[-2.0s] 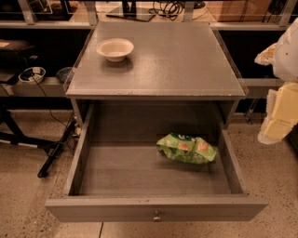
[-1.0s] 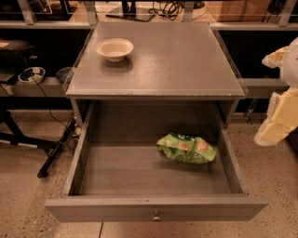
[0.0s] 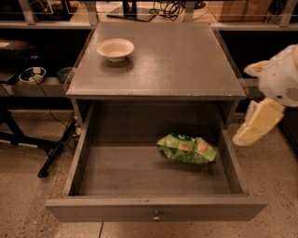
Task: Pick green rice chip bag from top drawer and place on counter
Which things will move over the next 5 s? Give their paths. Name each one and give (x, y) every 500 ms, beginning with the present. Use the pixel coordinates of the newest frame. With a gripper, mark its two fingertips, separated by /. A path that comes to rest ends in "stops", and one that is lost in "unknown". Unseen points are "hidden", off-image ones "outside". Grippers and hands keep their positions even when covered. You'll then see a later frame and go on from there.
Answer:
robot gripper: (245, 70)/(236, 141) (239, 74)/(235, 143) (232, 78)/(234, 144) (226, 82)/(231, 146) (223, 86)/(226, 148) (220, 91)/(220, 150) (217, 95)/(215, 152) (212, 100)/(209, 155) (208, 105)/(203, 159) (202, 110)/(197, 162) (200, 118)/(195, 167)

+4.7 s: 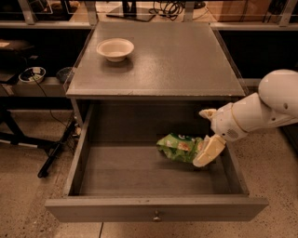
green rice chip bag: (187, 148) (187, 148) (187, 148) (187, 148) (187, 148) (186, 154) (186, 155) (186, 155) (185, 151) (185, 142) (187, 125)
robot gripper: (200, 113)/(196, 164) (201, 121)/(195, 169) (200, 127)/(193, 172) (198, 132)/(191, 174) (195, 133)/(189, 173) (191, 140)/(186, 163) (189, 143)/(186, 158) (189, 143)/(186, 157) (189, 139)/(186, 152) (190, 129)/(186, 143) (192, 111)/(189, 127)

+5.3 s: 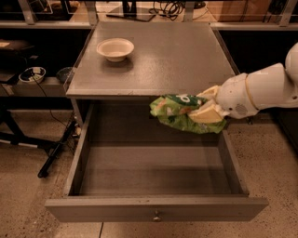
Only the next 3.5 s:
green rice chip bag: (189, 113) (188, 90) (184, 77) (180, 66) (176, 59) (175, 61) (174, 70) (172, 77)
robot gripper: (194, 99)/(190, 116) (194, 75)/(188, 92) (192, 62)/(185, 79) (187, 51)/(180, 66) (183, 46)/(176, 59) (183, 46)/(175, 59) (178, 50)/(173, 63) (193, 34)/(173, 73)

